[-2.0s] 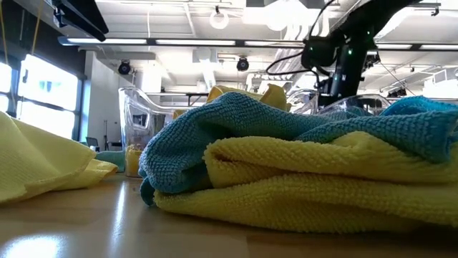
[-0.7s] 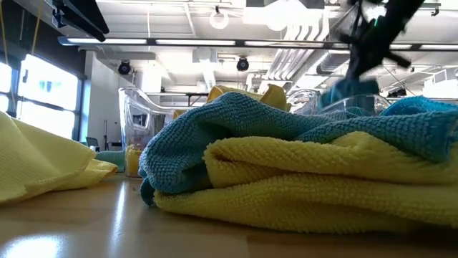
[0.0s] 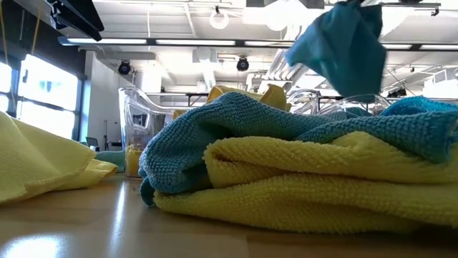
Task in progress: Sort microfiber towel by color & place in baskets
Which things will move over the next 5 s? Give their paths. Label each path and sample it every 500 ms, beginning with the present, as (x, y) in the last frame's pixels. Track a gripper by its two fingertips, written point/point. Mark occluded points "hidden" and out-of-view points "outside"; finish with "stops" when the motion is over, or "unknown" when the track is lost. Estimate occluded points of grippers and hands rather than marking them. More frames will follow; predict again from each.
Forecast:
teal microfiber towel: (342, 49) (377, 65) (394, 89) (385, 93) (375, 100) (370, 125) (369, 135) stops
robot's right gripper: (348, 10)/(348, 10) (372, 17)/(372, 17) (457, 70)/(457, 70) (398, 64)/(398, 64) (381, 78)/(381, 78) (372, 130)/(372, 130) (373, 161)/(374, 161) (361, 125)/(377, 131) (366, 93)/(382, 102) (353, 85)/(354, 86) (342, 49)/(342, 50)

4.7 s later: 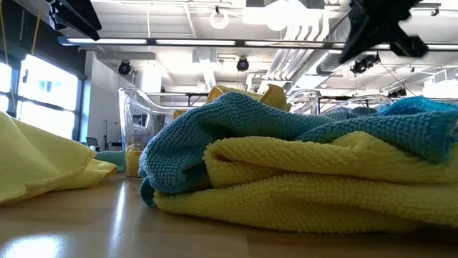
yellow microfiber towel: (37, 162) (37, 162) (37, 162) (38, 163) (52, 145) (86, 92) (135, 54) (179, 54) (173, 77) (165, 90) (165, 102)
robot's left gripper: (99, 39)/(100, 31) (91, 41)/(92, 30) (47, 55)/(54, 44) outside/(2, 112) outside outside outside outside (158, 10)/(158, 10) (173, 41)/(173, 41) (178, 89)/(178, 89)
robot's right gripper: (340, 63)/(340, 63) (361, 55)/(361, 55) (377, 57)/(377, 57) (387, 50)/(387, 50) (392, 44)/(392, 44) (386, 45)/(386, 45) (381, 44)/(381, 44) (380, 43)/(380, 43) (380, 43)/(380, 43) (376, 41)/(376, 41) (369, 37)/(369, 37)

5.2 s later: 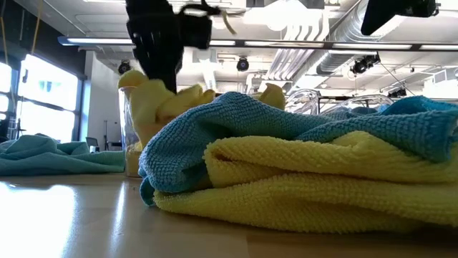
teal microfiber towel: (369, 135) (369, 135) (369, 135) (369, 135) (369, 135) (369, 135) (369, 135) (369, 131) (370, 120) (370, 116) (367, 118)
yellow microfiber towel: (165, 113) (168, 125) (174, 129) stops
clear plastic basket: (390, 136) (390, 136) (390, 136) (390, 136) (390, 136) (390, 136) (390, 136) (391, 133) (393, 124) (393, 120) (390, 122)
robot's left gripper: (174, 112)/(174, 112) (165, 147)/(165, 147) (179, 144)/(178, 144) (181, 100)/(180, 97) (175, 53)/(174, 47) outside outside outside outside stops
robot's right gripper: (366, 35)/(366, 35) (359, 31)/(359, 31) (359, 31)/(359, 31) (359, 32)/(359, 32) (349, 30)/(350, 30) (345, 18)/(345, 18) outside (303, 15)/(303, 15) (281, 109)/(298, 113) (263, 116)/(301, 124) (290, 127)/(292, 127)

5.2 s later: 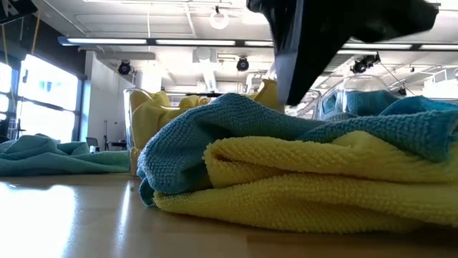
teal microfiber towel: (365, 119) (365, 118) (365, 118) (365, 118) hidden hidden hidden (366, 135) stops
blue microfiber towel: (286, 136) (286, 136) (286, 136) (286, 136) (283, 116) (279, 97) (316, 63) (346, 39) (355, 56) (385, 79) (405, 105)
clear plastic basket: (388, 123) (388, 123) (388, 123) (388, 123) hidden hidden hidden (390, 138) stops
robot's left gripper: outside outside outside outside outside outside outside (29, 32)/(13, 17) (48, 40)/(36, 29) (47, 43)/(36, 32) (51, 44)/(41, 34)
robot's right gripper: (292, 102)/(293, 103) (231, 98)/(256, 107) (207, 85)/(245, 102) (227, 94)/(239, 99) (217, 78)/(217, 78) outside outside outside outside outside outside

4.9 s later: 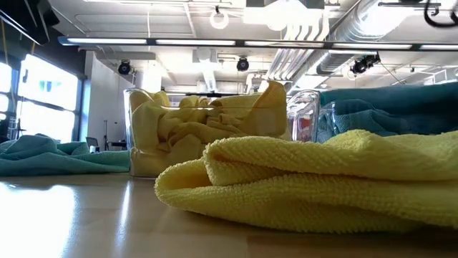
blue microfiber towel: (404, 106) (406, 102) (406, 102) (401, 117) (400, 119) (393, 121) (393, 121) (394, 119) (395, 118) (399, 116) (399, 116)
robot's left gripper: (49, 43)/(38, 32) (54, 49)/(45, 39) (57, 50)/(48, 40) (58, 50)/(49, 40) stops
robot's right gripper: outside (443, 18)/(443, 18) outside (449, 123)/(449, 123) (436, 127)/(436, 127) (416, 137)/(416, 137) (420, 168)/(420, 168) (455, 161)/(455, 161) outside (435, 103)/(447, 103) (403, 73)/(416, 75)

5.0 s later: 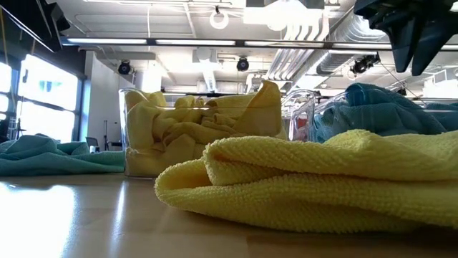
light teal microfiber towel: (57, 158) (57, 158) (57, 158) (57, 159) (57, 160) (66, 142) (87, 96) (149, 54) (223, 44) (240, 41) (244, 45)
robot's left gripper: (61, 51)/(52, 42) (62, 51)/(54, 42) (97, 70)/(98, 64) (99, 82)/(104, 78) (69, 122)/(72, 123) (28, 175)/(34, 175) (56, 84)/(56, 84) (147, 12)/(147, 12) outside outside outside
robot's right gripper: (403, 73)/(416, 75) (385, 70)/(386, 70) (356, 71)/(356, 71) (326, 67)/(326, 67) (320, 62)/(320, 62) (320, 62)/(320, 62) (304, 50)/(304, 50) (268, 2)/(269, 10) outside (225, 3)/(227, 9) (231, 13)/(231, 14)

